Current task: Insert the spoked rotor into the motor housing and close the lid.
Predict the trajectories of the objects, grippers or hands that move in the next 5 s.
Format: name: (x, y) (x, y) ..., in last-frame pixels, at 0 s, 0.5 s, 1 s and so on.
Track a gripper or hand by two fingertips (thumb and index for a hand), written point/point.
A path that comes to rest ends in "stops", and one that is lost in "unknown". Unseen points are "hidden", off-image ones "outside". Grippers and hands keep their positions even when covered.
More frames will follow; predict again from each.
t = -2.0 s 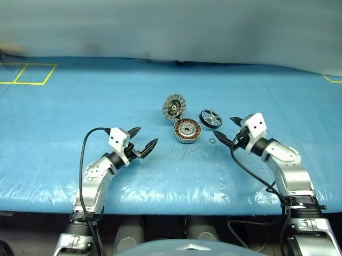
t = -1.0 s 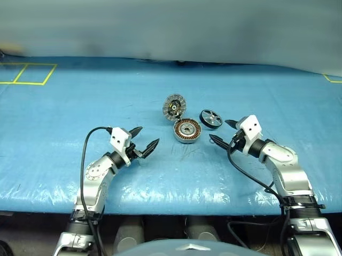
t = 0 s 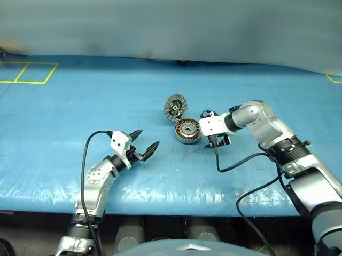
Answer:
motor housing with copper coils: (187, 131) (187, 131) (187, 131) (187, 131) (188, 130) (174, 151) (168, 151) stops
round motor lid with circuit board: (174, 107) (174, 107) (174, 107) (174, 107) (178, 105) (168, 122) (162, 122) stops
small ring washer: hidden hidden hidden hidden (212, 141) hidden hidden (211, 141) (211, 141) (204, 141) (193, 142)
left gripper: (143, 130)/(159, 141) (139, 132)/(157, 142) (139, 132)/(156, 142) (139, 132)/(156, 142) (137, 133)/(155, 143) (133, 138)/(150, 147) (130, 138)/(148, 148) (132, 139)/(149, 150) (137, 139)/(153, 152) (139, 140)/(155, 155) (141, 142)/(156, 158)
right gripper: (204, 147)/(205, 124) (194, 146)/(195, 122) (194, 148)/(194, 124) (193, 150)/(192, 126) (189, 143)/(191, 123) (173, 165)/(176, 142) (163, 167)/(168, 142) (189, 147)/(198, 131) (205, 146)/(219, 136) (201, 145)/(212, 138) (191, 145)/(196, 140)

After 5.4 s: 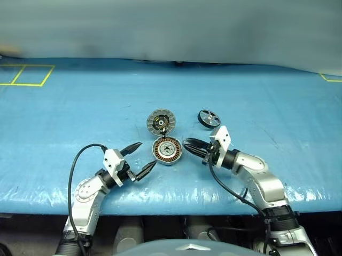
small ring washer: (184, 143) (170, 147) stops
spoked rotor: (209, 119) (209, 119) (209, 119) (209, 119) (209, 119) (209, 119) (209, 119) (209, 119) (209, 119) (208, 117) (201, 120)
right gripper: (183, 145)/(184, 141) (169, 150)/(170, 145) (165, 150)/(166, 146) (164, 153)/(167, 143) (163, 150)/(166, 143) (164, 147)/(165, 144) (168, 144)/(168, 142) (175, 137)/(176, 135) (183, 131)/(184, 129) (202, 129)/(209, 124) (208, 127)/(217, 120)
human hand: outside outside outside outside outside outside outside outside outside (250, 131)/(253, 126) (202, 110)/(199, 106)

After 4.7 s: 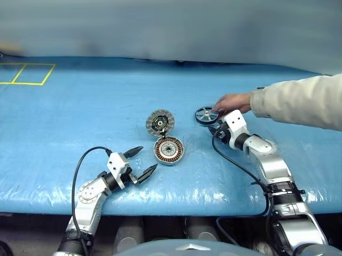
spoked rotor: (207, 116) (202, 133) (202, 146) (202, 146) (202, 146) (201, 146) (192, 144) (178, 143) (175, 144) stops
right gripper: (208, 127)/(217, 121) (209, 127)/(219, 120) (210, 126)/(219, 119) (208, 136)/(215, 127) (207, 149)/(211, 138) (206, 150)/(208, 142) (197, 147)/(198, 145) (183, 147)/(184, 145) (179, 148)/(180, 146) (179, 150)/(180, 144) (177, 149)/(180, 138)
human hand: (213, 110)/(215, 106) (200, 118)/(196, 115) outside outside outside outside outside outside outside outside outside

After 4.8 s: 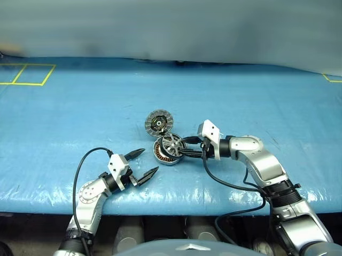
right gripper: (178, 151)/(180, 140) (176, 146)/(179, 135) (176, 146)/(179, 136) (175, 144)/(177, 138) (174, 141)/(176, 138) (173, 140)/(176, 134) (173, 142)/(175, 135) (172, 141)/(173, 137) (171, 139)/(173, 136) (170, 140)/(171, 137) (168, 142)/(169, 138)

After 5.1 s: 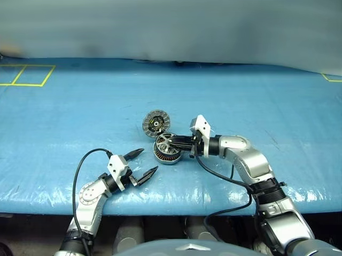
round motor lid with circuit board: (156, 123) (156, 123) (156, 123) (156, 123) (156, 123) (156, 123) (156, 123) (158, 123) (162, 130) (166, 141) (169, 148)
left gripper: (144, 149)/(158, 166) (144, 149)/(158, 166) (144, 149)/(158, 166) (144, 149)/(158, 166) (143, 149)/(157, 166) (143, 148)/(157, 165) (133, 137)/(147, 147) (138, 122)/(142, 125) (154, 121)/(155, 122) (170, 137)/(171, 139) (178, 147)/(178, 149)
right gripper: (168, 142)/(169, 139) (168, 143)/(169, 140) (167, 145)/(170, 136) (165, 142)/(166, 140) (160, 149)/(160, 147) (160, 145)/(161, 143) (172, 135)/(173, 133) (182, 144)/(183, 142) (188, 149)/(189, 147) (194, 147)/(195, 146) (194, 147)/(196, 144)

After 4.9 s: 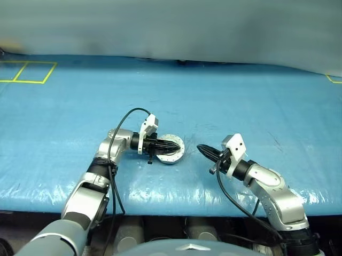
left gripper: (180, 147)/(180, 148) (169, 149)/(170, 151) (158, 152)/(160, 153) (152, 154)/(154, 155) (151, 157)/(153, 159) (151, 159)/(153, 160) (152, 161)/(153, 162) (152, 161)/(153, 163) (151, 162)/(152, 163) (154, 150)/(156, 151) (159, 148)/(160, 150)
right gripper: (197, 147)/(198, 145) (183, 150)/(188, 142) (169, 153)/(178, 139) (161, 154)/(171, 137) stops

